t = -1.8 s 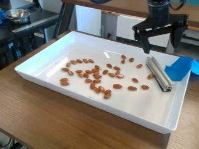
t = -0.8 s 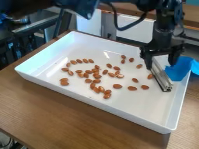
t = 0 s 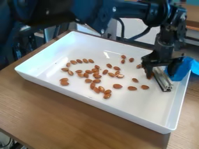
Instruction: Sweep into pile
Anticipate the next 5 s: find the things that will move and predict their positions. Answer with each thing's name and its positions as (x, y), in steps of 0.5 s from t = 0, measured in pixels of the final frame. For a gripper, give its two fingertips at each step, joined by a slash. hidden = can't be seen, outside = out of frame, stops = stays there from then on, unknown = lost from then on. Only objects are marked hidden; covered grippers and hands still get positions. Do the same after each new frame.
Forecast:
silver aluminum bar: (160, 74) (157, 74) (145, 73) (126, 71) (100, 69) (78, 68) (59, 67) (104, 54) (132, 63) (126, 83) (125, 91)
brown almonds: (101, 76) (101, 76) (100, 76) (97, 76) (89, 77) (77, 77) (63, 77) stops
black robot gripper: (149, 79)/(170, 76) (149, 77)/(163, 75) (138, 77)/(150, 75) (119, 75)/(131, 73) (95, 74)/(106, 71) (74, 73)/(85, 69) (55, 72)/(66, 68) (99, 60)/(111, 56) (126, 67)/(139, 65) (121, 84)/(133, 85) (119, 90)/(132, 92)

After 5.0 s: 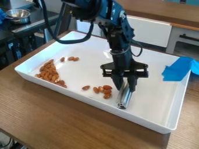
silver aluminum bar: (125, 91) (117, 92) (96, 89) (77, 85) (79, 71) (94, 60) (132, 77) (126, 86) (98, 91) (78, 84) (58, 78)
brown almonds: (63, 77) (62, 77) (60, 80) (57, 81) (55, 79) (53, 78) (53, 78) (53, 78) (52, 78) (50, 78) (48, 77)
white plastic tray: (107, 79) (107, 79) (107, 82) (108, 83) stops
black robot gripper: (119, 90)/(132, 92) (111, 89)/(124, 93) (92, 87)/(104, 90) (73, 83)/(84, 87) (74, 70)/(85, 72) (88, 59)/(100, 61) (126, 78)/(139, 78) (120, 87)/(132, 87) (93, 91)/(105, 91) (72, 83)/(84, 85) (52, 76)/(63, 78)

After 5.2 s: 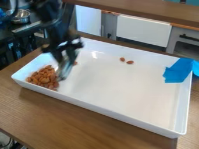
silver aluminum bar: (67, 65) (118, 55) (133, 65) (133, 67) (122, 65) (110, 63) (100, 60) (97, 56) (102, 51) (105, 55) (108, 59)
black robot gripper: (61, 63)/(73, 64) (112, 57)/(124, 57) (127, 68)/(139, 69) (127, 70)/(139, 71) (117, 68)/(128, 68) (105, 65)/(115, 64) (95, 63)/(105, 61) (93, 60)/(102, 55) (98, 55)/(107, 50) (101, 59)/(110, 54) (104, 63)/(113, 58)

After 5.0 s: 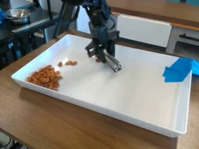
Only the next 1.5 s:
silver aluminum bar: (108, 59) (92, 62) (75, 64) (59, 67)
black robot gripper: (104, 63)/(113, 58) (88, 67)/(97, 61) (73, 70)/(82, 64) (57, 74)/(66, 68)

